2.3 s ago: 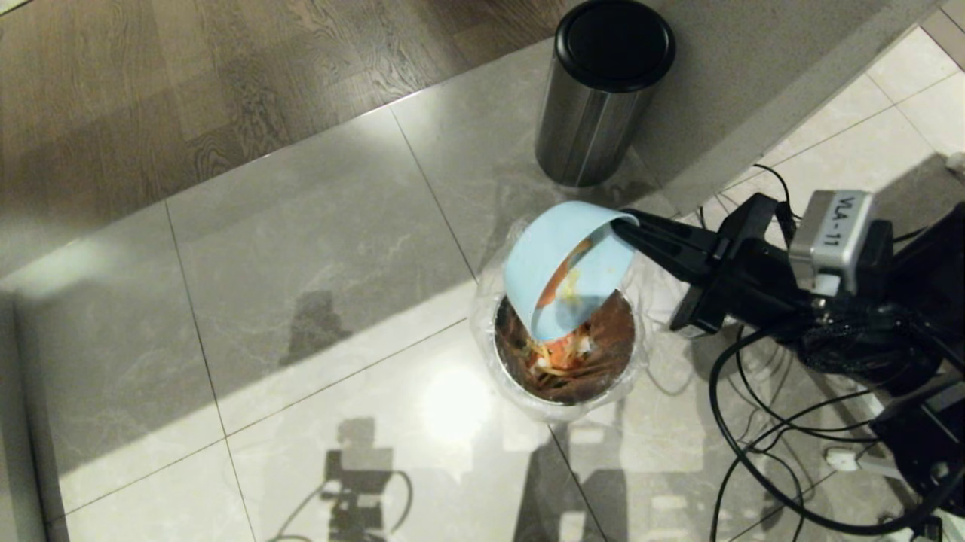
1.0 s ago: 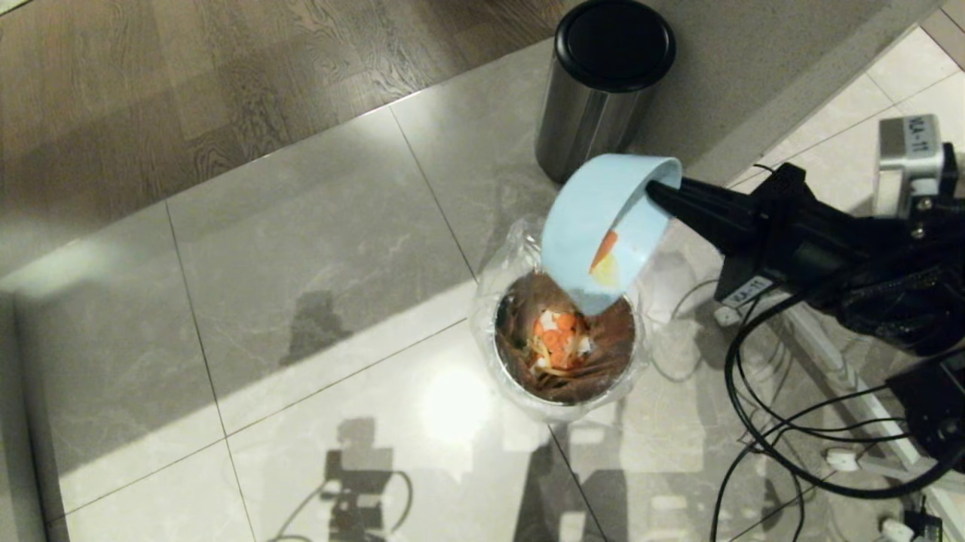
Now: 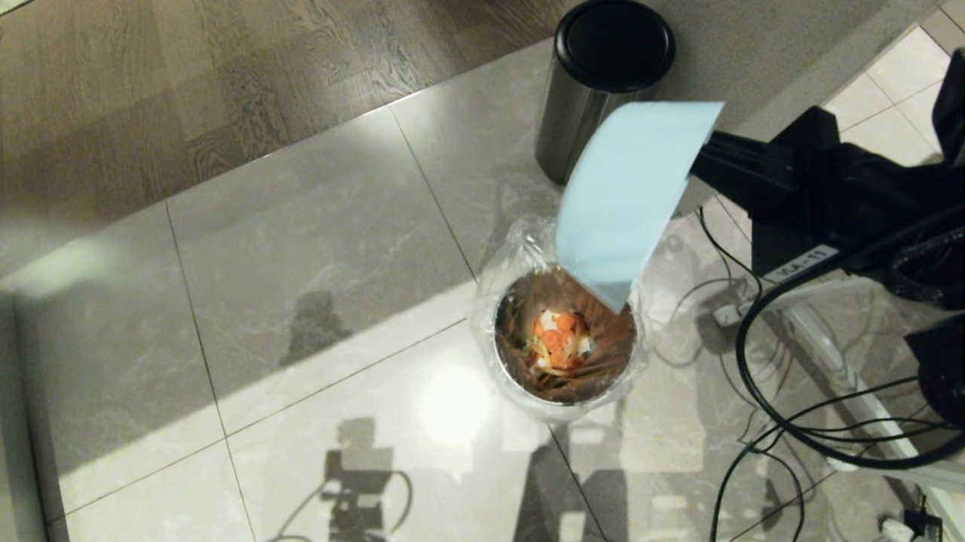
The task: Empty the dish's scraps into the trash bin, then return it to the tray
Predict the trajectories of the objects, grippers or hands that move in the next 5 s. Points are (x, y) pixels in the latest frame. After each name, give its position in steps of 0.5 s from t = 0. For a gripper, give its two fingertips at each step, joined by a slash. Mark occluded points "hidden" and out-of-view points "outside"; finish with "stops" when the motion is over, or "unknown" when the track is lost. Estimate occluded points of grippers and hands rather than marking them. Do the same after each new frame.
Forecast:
light blue bowl: (633, 197) (652, 162) (656, 149) (723, 94) (729, 102) (694, 98) (647, 77) (617, 70) (598, 83) (576, 94) (554, 122)
orange vegetable scraps: hidden hidden hidden hidden (608, 314) (565, 351) stops
robot's right gripper: (680, 139)/(680, 136) (696, 100)/(696, 97) (700, 79)/(700, 74) outside outside (730, 18)/(730, 12) (693, 2)/outside outside outside (645, 2)/outside (617, 53)/(618, 48)

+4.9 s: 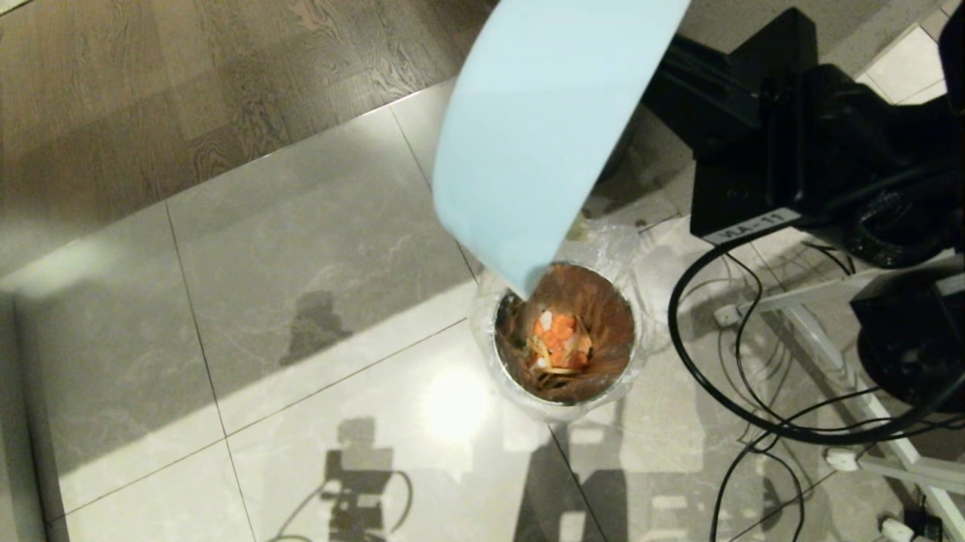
light blue bowl: (556, 123) (536, 112) (499, 63) (501, 24) (589, 127) (704, 320) (783, 459) (800, 478) (847, 502) (902, 528) (924, 537)
pale yellow vegetable scrap: hidden (538, 238) (524, 258) (519, 267) stops
robot's right gripper: (621, 45)/(622, 39) (600, 60)/(602, 54) outside outside (636, 119)/(638, 118) (758, 307)/(760, 306) (841, 443)/(843, 442) (859, 455)/(862, 454) (909, 509)/(911, 508) outside outside

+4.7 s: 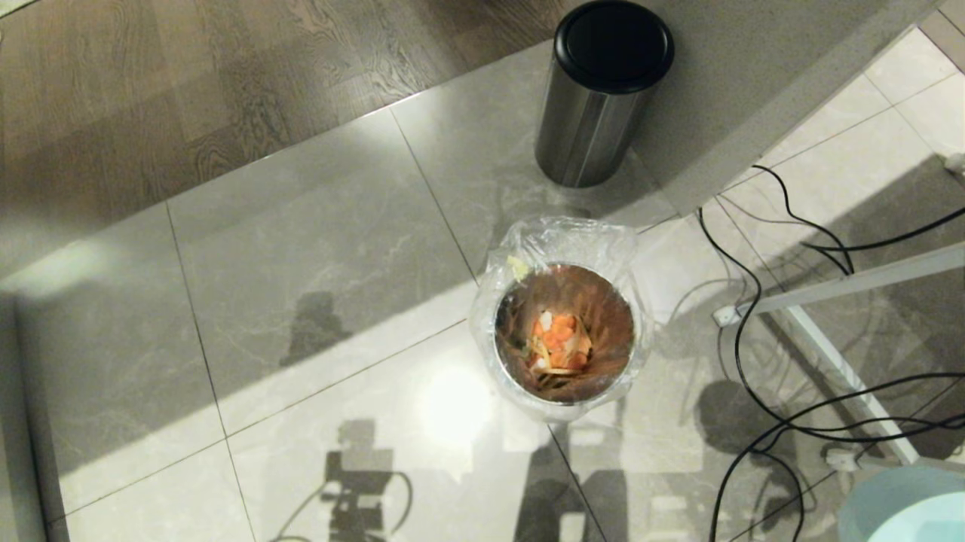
orange vegetable scraps: (565, 351) (565, 351) (565, 351) (565, 351) (565, 351) (565, 351) (563, 357) (560, 372) (556, 389) (553, 405) (550, 422)
pale yellow vegetable scrap: (519, 267) (519, 267) (519, 267) (519, 267) (519, 267) (518, 267) (517, 274) (515, 289) (514, 307) (514, 324) (513, 342)

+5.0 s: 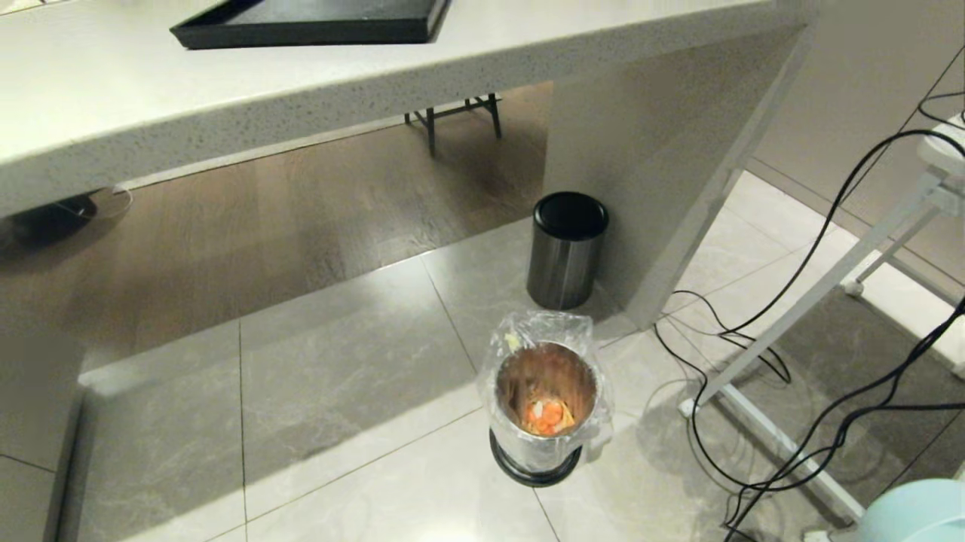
orange vegetable scraps: (550, 422) (547, 439) (546, 444) (546, 445) (547, 447) (546, 447) (605, 460) (659, 476) (665, 479) (665, 479) (672, 499)
pale yellow vegetable scrap: (513, 342) (511, 359) (511, 364) (511, 366) (511, 369) (510, 369) (578, 375) (640, 385) (647, 387) (647, 387) (653, 404)

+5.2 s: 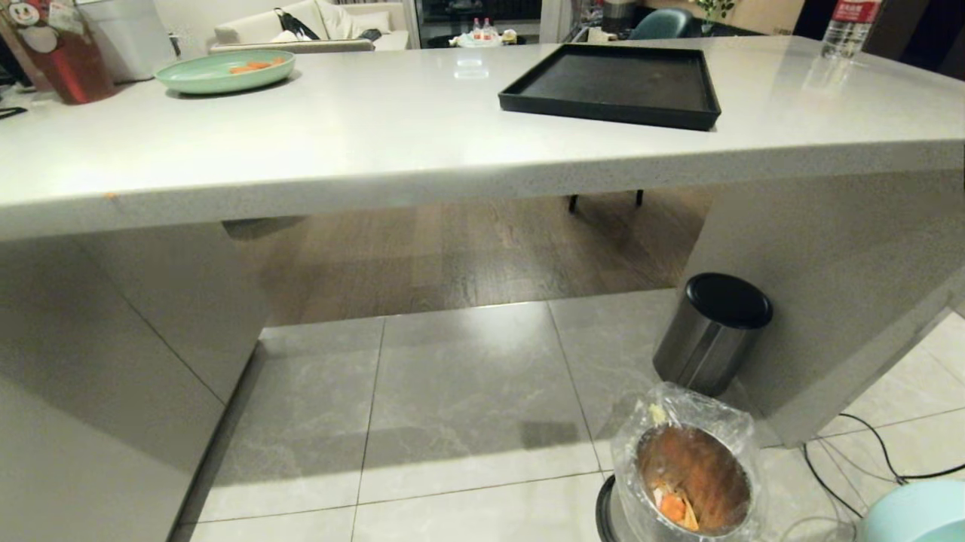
orange vegetable scraps: (675, 510) (686, 538) (686, 538) (683, 538) (677, 540) hidden hidden hidden hidden hidden hidden
pale yellow vegetable scrap: (657, 414) (671, 447) (671, 448) (669, 452) (662, 463) (652, 479) (642, 493) (633, 506) (627, 512) stops

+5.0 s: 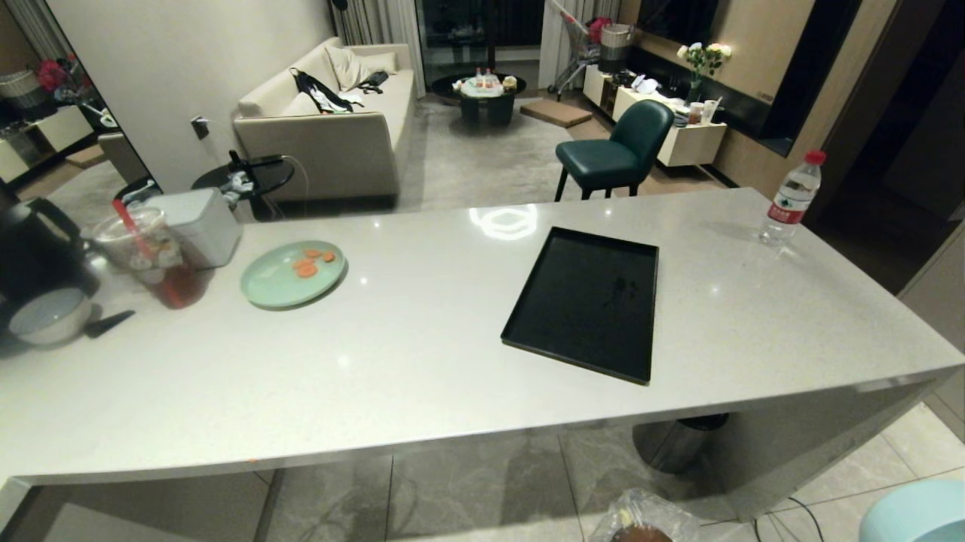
light blue bowl: (936, 540) (936, 540) (938, 533) (861, 400) (693, 278) (601, 306) (581, 295) (582, 307) stops
robot's right gripper: outside outside outside (952, 399)/(955, 399) (733, 288)/(736, 290) (641, 315)/(643, 316) (617, 301)/(619, 302) (613, 316)/(615, 317) (608, 314)/(630, 327) (599, 277)/(646, 301) (624, 261)/(689, 270)

